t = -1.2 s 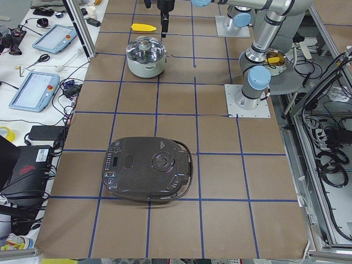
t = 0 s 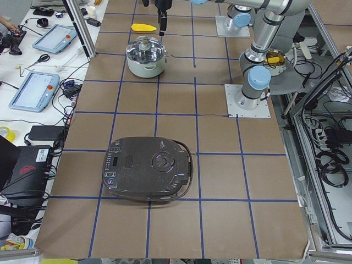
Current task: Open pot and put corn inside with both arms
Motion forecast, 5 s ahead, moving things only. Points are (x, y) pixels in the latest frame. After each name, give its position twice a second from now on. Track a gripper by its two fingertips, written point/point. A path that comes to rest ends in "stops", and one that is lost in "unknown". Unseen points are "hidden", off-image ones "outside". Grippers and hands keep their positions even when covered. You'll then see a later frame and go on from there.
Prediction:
glass pot lid: (146, 49) (146, 49) (146, 49) (146, 49) (145, 47) (144, 44) (140, 54) (134, 77) (139, 104) (144, 108) (148, 111)
yellow corn cob: (144, 28) (144, 28) (144, 28) (144, 28) (144, 28) (144, 28) (144, 28) hidden (144, 27) (142, 22) (141, 16)
left gripper: outside outside outside outside outside outside outside (142, 30)/(142, 25) (141, 31)/(142, 26) (141, 25)/(141, 20) (140, 20)/(141, 15)
right gripper: (162, 36)/(163, 30) (153, 40)/(154, 35) (144, 44)/(144, 39) (144, 47)/(144, 42) (144, 46)/(144, 41) (143, 42)/(143, 39) (139, 52)/(139, 49) (132, 75)/(132, 71) (138, 104)/(138, 99) (142, 107)/(142, 102) (147, 111)/(147, 106)

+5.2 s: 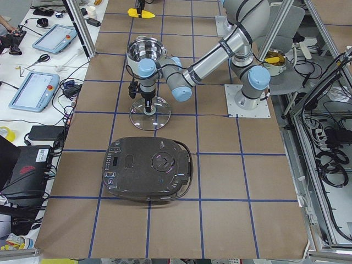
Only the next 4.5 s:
yellow corn cob: (141, 14) (141, 24) (142, 33) (143, 42) (146, 50) (147, 56) stops
left gripper: (140, 17)/(140, 13) (140, 27)/(141, 22) (141, 36)/(141, 32) (142, 45)/(142, 40) (145, 53)/(144, 48) (147, 58)/(145, 53) outside outside outside outside
right gripper: (149, 112)/(149, 108) (150, 92)/(150, 86) (152, 71)/(152, 65) (155, 58)/(155, 51) (160, 51)/(160, 44) (163, 45)/(164, 39) (164, 44)/(165, 39) (165, 44)/(166, 38) (167, 42)/(168, 37) (170, 39)/(172, 34)

